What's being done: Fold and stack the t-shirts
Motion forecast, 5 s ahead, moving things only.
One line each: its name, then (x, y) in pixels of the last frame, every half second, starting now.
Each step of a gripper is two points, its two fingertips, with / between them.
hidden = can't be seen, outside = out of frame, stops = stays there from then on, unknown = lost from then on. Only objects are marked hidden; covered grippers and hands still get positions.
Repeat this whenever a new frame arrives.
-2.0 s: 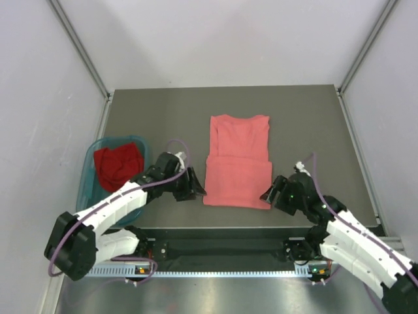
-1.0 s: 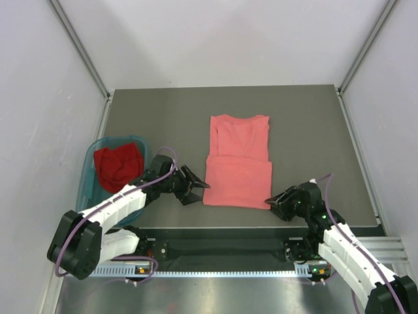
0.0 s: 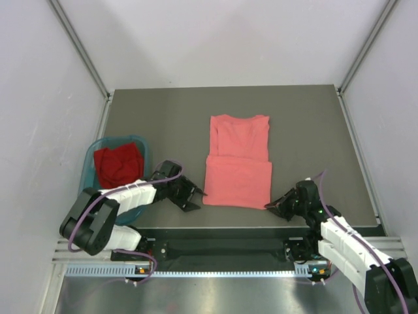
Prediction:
pink t-shirt: (238, 162) (238, 162) (238, 162) (236, 163) (234, 170) (233, 160) (232, 151) (231, 148) (231, 147) (232, 145) (232, 144)
robot's left gripper: (200, 207)/(206, 195) (202, 206)/(207, 197) (205, 202)/(207, 197) (203, 200)/(203, 200) (203, 209)/(203, 209) (195, 165)/(195, 165) (203, 141)/(203, 141) (203, 132)/(203, 132) (204, 128)/(204, 128) (204, 129)/(204, 129) (200, 123)/(204, 121)
robot's right gripper: (267, 206)/(267, 207) (268, 207)/(268, 207) (269, 207)/(269, 207) (269, 204)/(269, 204) (270, 210)/(271, 210) (264, 162)/(265, 162) (259, 138)/(259, 138) (259, 130)/(259, 131) (260, 126)/(260, 127) (257, 124)/(257, 124) (259, 120)/(260, 122)

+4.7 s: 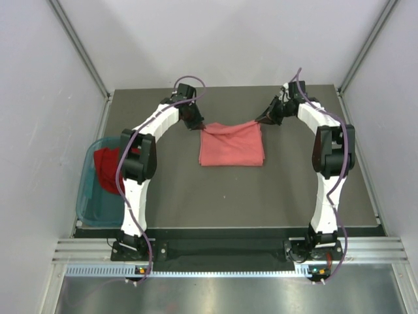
robot's left gripper: (204, 128)/(204, 128) (196, 114)/(201, 112) (222, 129)/(223, 127) (222, 132)/(223, 131) (214, 121)/(215, 120) (210, 114)/(212, 113) (218, 134)/(220, 133) (215, 144)/(216, 143) (216, 143)/(218, 141) (215, 154)/(216, 153) (212, 155)/(213, 154)
robot's right gripper: (256, 121)/(257, 122) (266, 108)/(271, 112) (241, 131)/(242, 132) (239, 127)/(239, 128) (246, 122)/(247, 122) (254, 114)/(254, 115) (250, 124)/(251, 124) (251, 137)/(252, 138) (245, 134)/(246, 135) (234, 156)/(234, 156) (243, 153)/(243, 153)

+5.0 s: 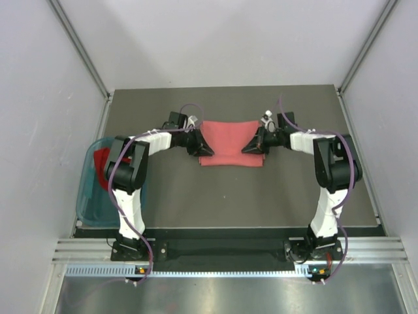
pink t-shirt: (232, 143) (232, 144) (232, 144) (233, 141) (233, 141) (233, 141) (233, 141) (240, 138) (268, 127) (295, 116) (307, 107)
robot's left gripper: (213, 154)/(214, 153) (213, 159)/(214, 158) (216, 140)/(217, 139) (212, 130)/(213, 129) (204, 124)/(205, 122) (192, 127)/(194, 126) (190, 141)/(191, 140) (187, 145)/(189, 144) (187, 155)/(188, 154) (189, 153)/(190, 152) (195, 155)/(197, 153)
robot's right gripper: (241, 151)/(241, 152) (231, 163)/(231, 163) (243, 147)/(243, 147) (245, 130)/(245, 130) (257, 112)/(263, 119) (256, 123)/(265, 128) (252, 127)/(254, 128) (263, 128)/(264, 128) (292, 111)/(292, 111) (322, 102)/(323, 102) (330, 92)/(331, 92)

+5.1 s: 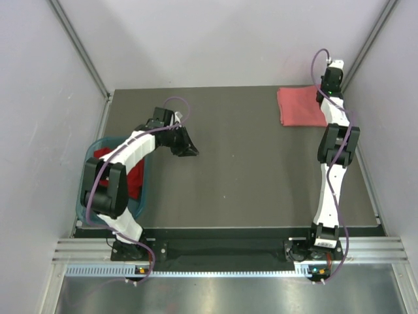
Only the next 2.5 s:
robot's left gripper: (197, 154)/(198, 153) (199, 151)/(201, 150) (199, 149)/(201, 148) (193, 140)/(196, 139) (182, 167)/(188, 163) unknown
robot's right gripper: (331, 91)/(332, 91) (334, 88)/(334, 88) (332, 84)/(346, 87) (319, 70)/(340, 75) (269, 136)/(293, 140) unknown

